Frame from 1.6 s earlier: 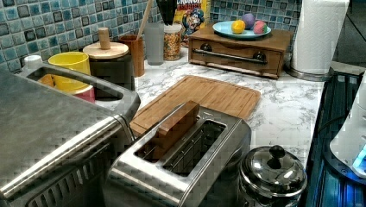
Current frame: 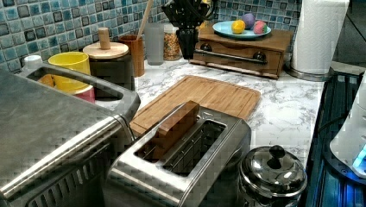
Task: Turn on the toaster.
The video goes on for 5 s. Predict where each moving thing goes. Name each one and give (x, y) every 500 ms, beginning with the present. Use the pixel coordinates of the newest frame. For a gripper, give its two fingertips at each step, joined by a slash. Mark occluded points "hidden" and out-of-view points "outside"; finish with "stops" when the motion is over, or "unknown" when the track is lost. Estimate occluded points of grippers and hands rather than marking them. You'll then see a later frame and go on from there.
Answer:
brown toast slice: (177, 133) (177, 133) (177, 133) (177, 133) (177, 133) (176, 136) (175, 142) (174, 147) (173, 149) (172, 152) (172, 154)
black robot gripper: (188, 59)/(189, 58) (195, 72)/(196, 71) (202, 81)/(204, 80) (212, 91)/(214, 89) (227, 103)/(229, 101) (231, 113)/(233, 111) (228, 121)/(230, 119) (225, 128)/(227, 126) (224, 130)/(225, 128) (222, 132)/(223, 131) (220, 134)/(221, 133)

